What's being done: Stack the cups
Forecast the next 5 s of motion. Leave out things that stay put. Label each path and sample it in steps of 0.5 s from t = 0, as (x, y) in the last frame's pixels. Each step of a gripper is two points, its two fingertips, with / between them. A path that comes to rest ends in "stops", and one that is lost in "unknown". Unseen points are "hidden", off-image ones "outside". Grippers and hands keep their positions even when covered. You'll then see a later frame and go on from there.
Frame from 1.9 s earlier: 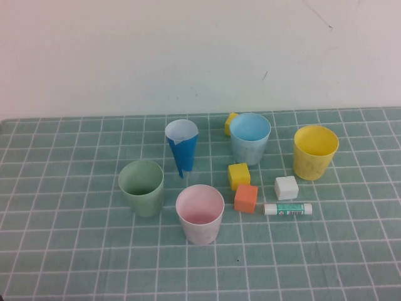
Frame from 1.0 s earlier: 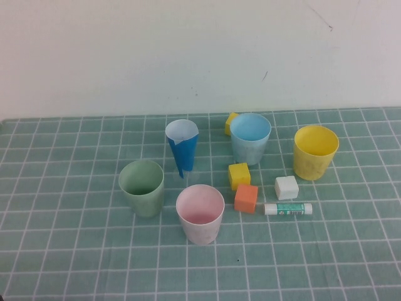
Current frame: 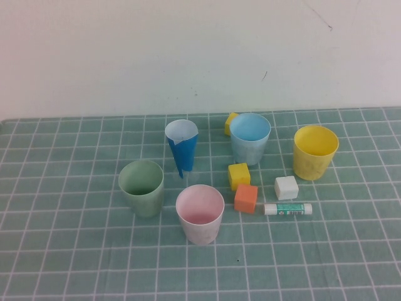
green cup: (142, 188) (142, 188) (142, 188) (142, 188) (142, 188) (137, 187) (152, 155) (179, 166) (196, 195) (200, 207) (199, 207)
robot's left gripper: outside outside outside (75, 176)/(75, 176) (97, 154)/(120, 154) (117, 182)/(128, 185) (136, 134)/(136, 135) (170, 157)/(171, 158) (176, 174)/(176, 174) (170, 150)/(175, 152) (90, 47)/(90, 47)

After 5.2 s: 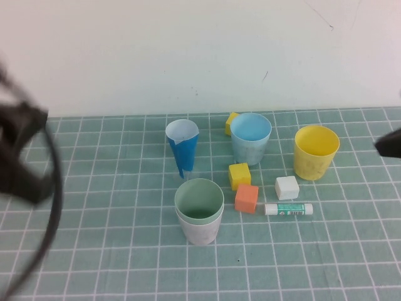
yellow cup: (315, 152) (314, 150) (312, 148) (313, 147) (313, 147) (313, 147) (294, 80) (267, 107) (259, 122) (254, 132) (263, 124)
light blue cup: (250, 139) (250, 139) (250, 139) (250, 139) (250, 139) (250, 139) (250, 139) (250, 139) (251, 139) (253, 137) (260, 130)
robot's left gripper: (46, 113)/(47, 113) (62, 222)/(63, 223) (60, 219)/(60, 219) (61, 215)/(61, 215) (65, 222)/(65, 222) (68, 215)/(68, 216) (69, 212)/(69, 212) (69, 211)/(70, 211) stops
robot's right gripper: (381, 150)/(381, 150) (328, 140)/(343, 122) (316, 139)/(324, 131) (310, 57)/(310, 57) (310, 127)/(322, 114) (316, 136)/(317, 135) (300, 71)/(301, 70) (272, 96)/(272, 96) (262, 106)/(269, 99) (249, 113)/(261, 99) (255, 134)/(258, 132)

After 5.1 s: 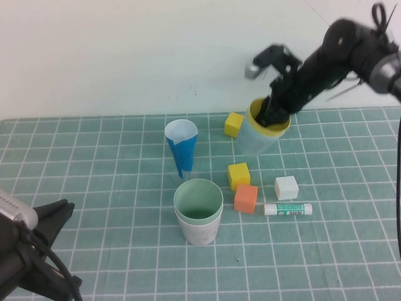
yellow cup: (265, 123) (224, 97) (204, 171) (201, 191) (199, 194) stops
light blue cup: (262, 129) (220, 105) (203, 179) (200, 198) (200, 201) stops
robot's left gripper: (70, 208)/(70, 208) (71, 207)/(71, 207) (69, 211)/(70, 211) (69, 213)/(69, 213) (70, 212)/(70, 212) (68, 199)/(69, 199) (65, 212)/(65, 212) (69, 217)/(69, 217) (70, 219)/(70, 219) (1, 249)/(1, 249) outside
robot's right gripper: (257, 126)/(259, 123) (215, 100)/(218, 96) (199, 169)/(201, 165) (196, 185)/(203, 172) (231, 51)/(232, 49) outside outside outside stops

